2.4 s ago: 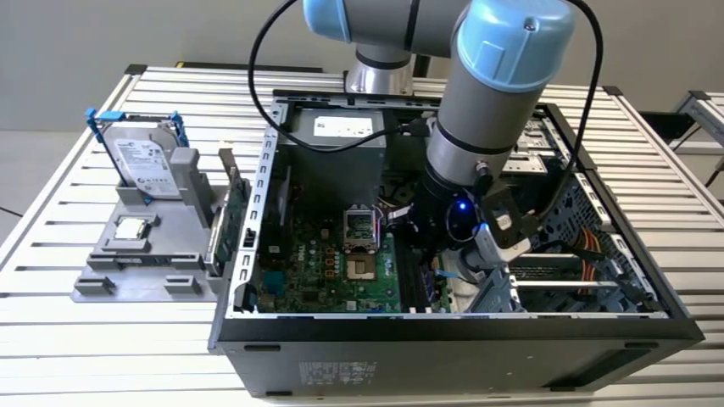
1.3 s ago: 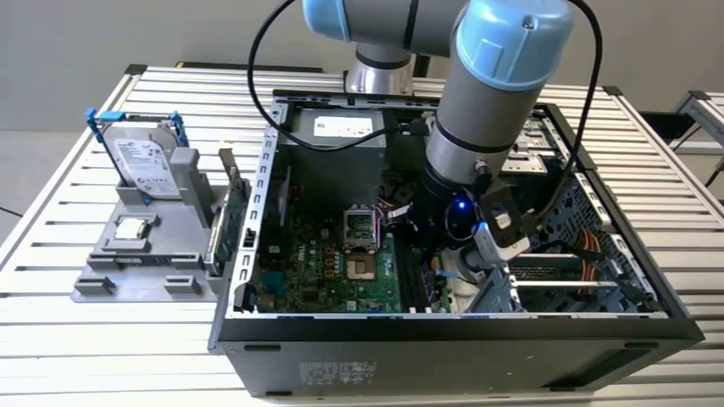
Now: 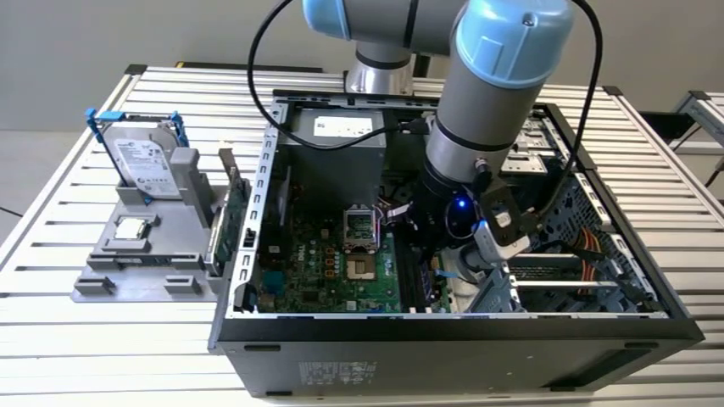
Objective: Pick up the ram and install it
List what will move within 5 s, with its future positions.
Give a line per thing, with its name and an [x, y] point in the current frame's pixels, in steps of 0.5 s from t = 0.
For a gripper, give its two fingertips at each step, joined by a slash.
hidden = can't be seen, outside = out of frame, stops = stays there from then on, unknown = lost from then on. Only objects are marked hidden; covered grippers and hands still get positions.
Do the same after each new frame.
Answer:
gripper: [423, 259]/[423, 259] [424, 259]/[424, 259] [424, 259]/[424, 259] [424, 260]/[424, 260] [423, 261]/[423, 261] [423, 261]/[423, 261] [423, 261]/[423, 261] [456, 257]/[394, 255] [456, 257]/[394, 255] [458, 253]/[395, 251] [461, 247]/[397, 245]

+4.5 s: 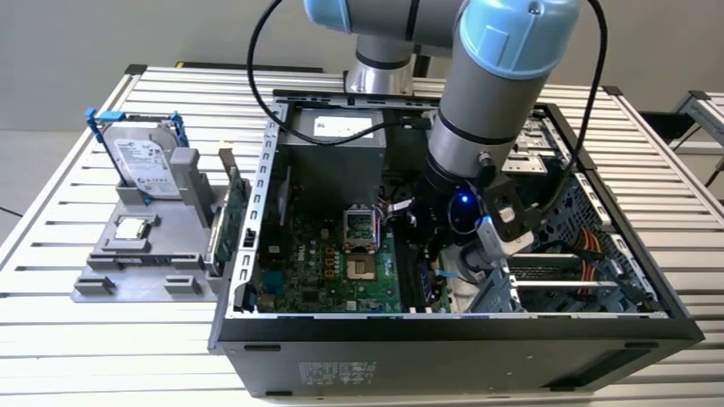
gripper: [458, 253]/[395, 251] [461, 247]/[397, 245] [462, 245]/[397, 243] [427, 250]/[427, 250] stops

